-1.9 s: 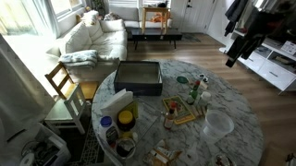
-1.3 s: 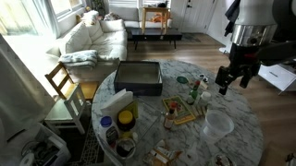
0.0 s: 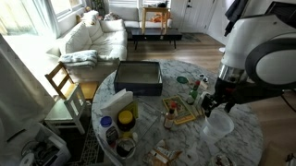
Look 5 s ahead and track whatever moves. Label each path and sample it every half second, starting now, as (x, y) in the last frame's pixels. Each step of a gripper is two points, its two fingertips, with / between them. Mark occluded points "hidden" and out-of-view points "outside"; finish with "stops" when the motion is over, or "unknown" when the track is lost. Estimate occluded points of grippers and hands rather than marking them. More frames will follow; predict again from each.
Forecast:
clear plastic tub: (216, 126) (216, 126) (216, 126) (215, 126) (212, 126) (205, 126) (200, 127) (197, 127) (197, 130) (196, 129) (193, 126)
gripper: (226, 111)/(208, 115) (216, 126)/(200, 130) (211, 128)/(206, 130) (210, 122)/(210, 122) (217, 121)/(209, 127) (204, 117)/(187, 124) (197, 124)/(180, 129) (192, 125)/(175, 128) (193, 129)/(174, 126) (193, 121)/(173, 113) (215, 117)/(196, 109)

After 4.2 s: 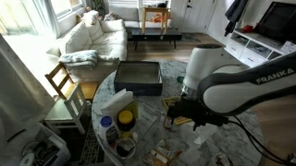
clear plastic tub: (199, 132) (194, 127) (193, 125) (193, 127) (194, 128) (193, 127) (197, 132) (206, 140) (206, 141) (205, 140) (204, 138)
gripper: (193, 128)/(173, 123) (201, 116)/(182, 109) (219, 120)/(200, 111) (215, 124)/(199, 112) (212, 128)/(197, 116) (209, 128)/(197, 117) (216, 122)/(206, 116) (220, 115)/(216, 113) (229, 129)/(212, 122) (227, 137)/(209, 126) (222, 140)/(207, 126)

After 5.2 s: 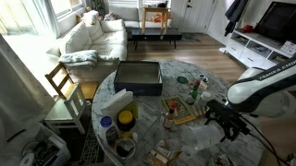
clear plastic tub: (203, 137) (200, 136) (195, 142) stops
gripper: (221, 141)/(206, 126) (217, 140)/(205, 126) (218, 138)/(205, 125) (220, 131)/(204, 119) (219, 111)/(200, 102) (214, 121)/(192, 115) (214, 129)/(193, 126) (217, 143)/(198, 147) (214, 149)/(195, 156) (215, 150)/(198, 158) (215, 150)/(199, 159)

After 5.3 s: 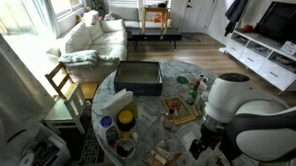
clear plastic tub: (194, 142) (194, 142) (197, 136) (200, 133) (203, 131) (203, 130) (201, 129) (199, 128) (197, 127) (196, 129) (196, 131)
gripper: (211, 148)/(196, 157) (208, 147)/(194, 156) (208, 144)/(194, 148) (211, 143)/(196, 140) (212, 141)/(197, 131) (211, 140)/(197, 129) (211, 135)/(199, 120) (207, 133)/(197, 117) (203, 132)/(196, 117) (203, 134)/(196, 118) (208, 137)/(198, 118)

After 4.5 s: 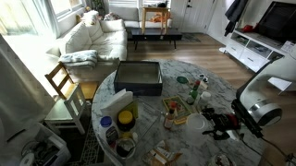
gripper: (203, 133)/(196, 118) (208, 137)/(198, 119) (209, 135)/(196, 118) (214, 128)/(198, 115) (226, 119)/(206, 112) (228, 117)/(208, 114) (228, 135)/(210, 140) (226, 151)/outside (220, 149)/(206, 163) (204, 142)/(189, 150) (199, 145)/(186, 149)

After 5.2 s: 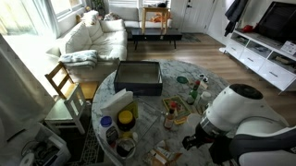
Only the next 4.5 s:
translucent plastic scoop: (185, 155) (186, 156) (187, 156) (189, 156) (193, 147) (201, 131) (201, 125) (202, 118) (201, 116) (200, 116)
gripper: (196, 146)/(186, 149) (197, 149)/(183, 153) (191, 152)/(186, 153) (189, 153)/(188, 153) (193, 142)/(193, 143) (202, 120)/(202, 121) (204, 110)/(204, 110) (202, 113)/(202, 113) (200, 109)/(200, 110) (200, 111)/(199, 112)

